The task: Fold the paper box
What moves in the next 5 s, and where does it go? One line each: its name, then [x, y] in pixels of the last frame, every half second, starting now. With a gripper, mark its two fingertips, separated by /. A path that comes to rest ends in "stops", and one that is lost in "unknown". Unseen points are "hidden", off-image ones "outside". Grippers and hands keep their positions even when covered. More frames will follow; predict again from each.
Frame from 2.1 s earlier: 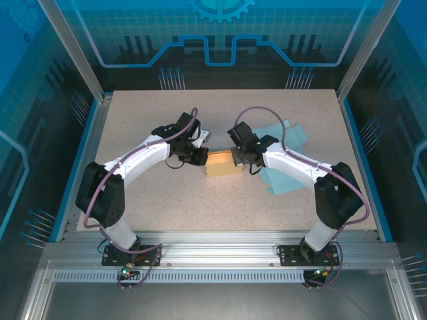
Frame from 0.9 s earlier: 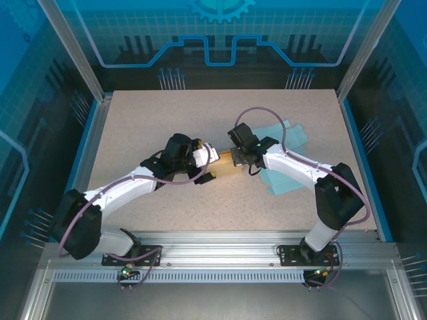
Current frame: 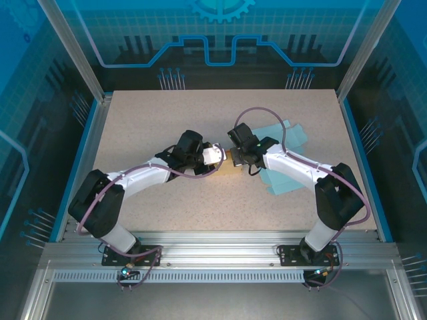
yellow paper box: [223, 163] [223, 162] [223, 162] [224, 161] [224, 160] [224, 159] [224, 160] [224, 160] [221, 163] [218, 168] [219, 171]
robot's left gripper: [213, 151]/[216, 165] [213, 154]/[215, 162] [213, 153]/[216, 161] [214, 153]/[217, 161] [215, 153]/[217, 161] [206, 140]/[220, 159] [192, 149]/[208, 147] [202, 158]/[208, 156] [198, 162]/[200, 162] [198, 173]/[202, 174] [186, 159]/[204, 171]
robot's right gripper: [241, 154]/[242, 154] [238, 155]/[243, 154] [239, 152]/[249, 151] [236, 147]/[247, 147] [237, 151]/[245, 151] [237, 148]/[244, 148] [237, 148]/[244, 148] [237, 151]/[244, 150] [230, 154]/[237, 153] [233, 175]/[242, 172] [243, 171]/[267, 168]

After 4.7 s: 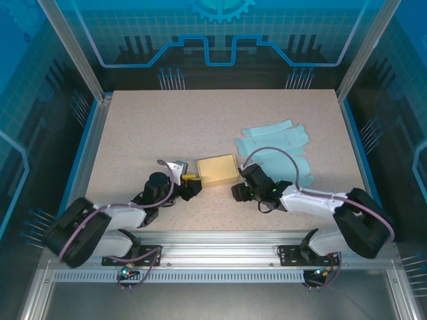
yellow paper box: [218, 171] [219, 171] [217, 171] [201, 156] [185, 147] stops
light blue paper box blank: [277, 156] [277, 156] [277, 156] [277, 156] [277, 156] [277, 156] [276, 156] [275, 159] [261, 162] [245, 165] [241, 165]
robot's left gripper: [195, 177]/[203, 180] [198, 157]/[216, 174] [214, 166]/[221, 188] [197, 149]/[208, 167] [181, 141]/[192, 158] [200, 135]/[217, 144] [229, 153]/[241, 152] [241, 147]/[241, 147] [228, 142]/[228, 142] [210, 149]/[210, 149] [208, 147]/[208, 148]
robot's right gripper: [236, 189]/[249, 185] [257, 166]/[284, 167] [291, 161]/[316, 173] [284, 159]/[308, 168] [290, 133]/[309, 139] [298, 134]/[313, 139] [292, 134]/[304, 139] [289, 134]/[300, 139] [269, 144]/[285, 147] [273, 151]/[296, 152] [298, 153]/[317, 164]

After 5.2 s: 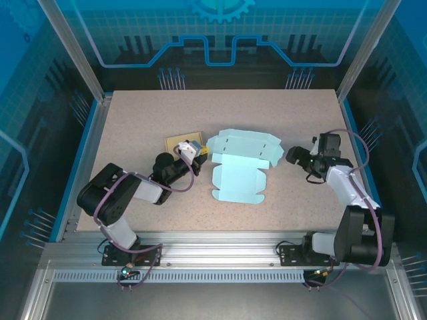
light blue paper box blank: [241, 165] [240, 165] [239, 163] [237, 156] [236, 159] [238, 164] stops
robot's left gripper: [208, 149]/[208, 149] [207, 149]/[207, 149] [206, 148]/[208, 150] [199, 110]/[216, 133] [225, 132]/[226, 140] [230, 138]/[230, 138] [230, 138]/[230, 139] [229, 141]/[229, 141] [228, 140]/[228, 140] [226, 139]/[226, 139] [224, 139]/[224, 139]
robot's right gripper: [290, 156]/[308, 165] [278, 145]/[295, 147] [274, 155]/[274, 155] [273, 146]/[273, 146] [269, 148]/[269, 147] [270, 150]/[274, 149] [271, 139]/[290, 143] [262, 143]/[283, 149] [268, 156]/[283, 163] [257, 158]/[267, 162] [256, 149]/[266, 153]

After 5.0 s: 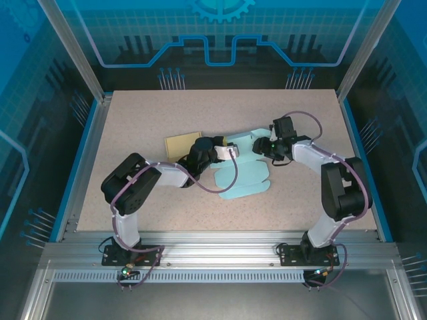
robot's left gripper: [224, 139]/[224, 140] [223, 138]/[223, 138] [227, 139]/[227, 139] [229, 141]/[229, 142] [232, 140]/[232, 140] [231, 139]/[231, 139] [230, 138]/[230, 138] [230, 138]/[230, 138] [231, 139]/[231, 139] [230, 125]/[238, 142] [187, 115]/[212, 121]
robot's right gripper: [256, 149]/[266, 152] [254, 149]/[265, 153] [254, 151]/[260, 154] [259, 155]/[269, 160] [286, 143]/[293, 148] [267, 139]/[273, 143] [259, 147]/[266, 149] [250, 151]/[258, 152] [250, 146]/[257, 146] [256, 146]/[257, 146] [264, 153]/[265, 153]

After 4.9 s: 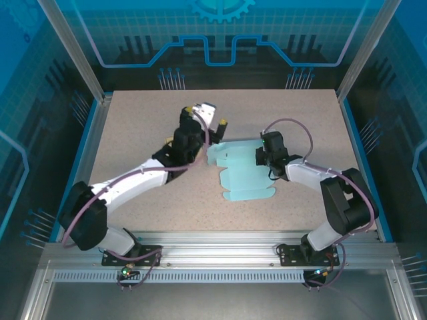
robot's left gripper: [195, 110]/[220, 120] [186, 145]/[209, 148] [194, 144]/[217, 149] [199, 147]/[217, 150] [205, 151]/[222, 153] [200, 150]/[219, 151] [215, 157]/[232, 158] [217, 160]/[231, 159] [215, 158]/[222, 157] [222, 158]/[228, 157] [225, 163]/[231, 163]
robot's right gripper: [263, 151]/[264, 151] [265, 158]/[266, 158] [265, 159]/[265, 159] [264, 159]/[265, 159] [263, 159]/[264, 159] [263, 159]/[264, 159] [263, 159]/[264, 159] [263, 158]/[264, 158] [262, 158]/[263, 158] [261, 157]/[262, 157] [258, 157]/[260, 157]

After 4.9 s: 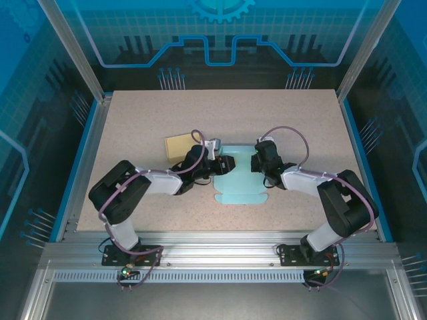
robot's left gripper: [230, 162]/[235, 161] [214, 153]/[221, 156] [188, 154]/[194, 154] [210, 160]/[217, 162] [213, 159]/[220, 163] [218, 152]/[223, 155] [216, 151]/[217, 152] [215, 155]/[216, 155] [212, 157]/[213, 158] [211, 162]/[212, 162] [210, 162]/[211, 162]
robot's right gripper: [259, 157]/[260, 157] [259, 157]/[260, 157] [258, 157]/[259, 157] [258, 157]/[259, 157] [258, 158]/[259, 158] [256, 158]/[257, 158] [254, 158]/[254, 158] [253, 158]/[255, 158] [251, 158]/[253, 158] [250, 161]/[252, 161] [250, 162]/[251, 162]

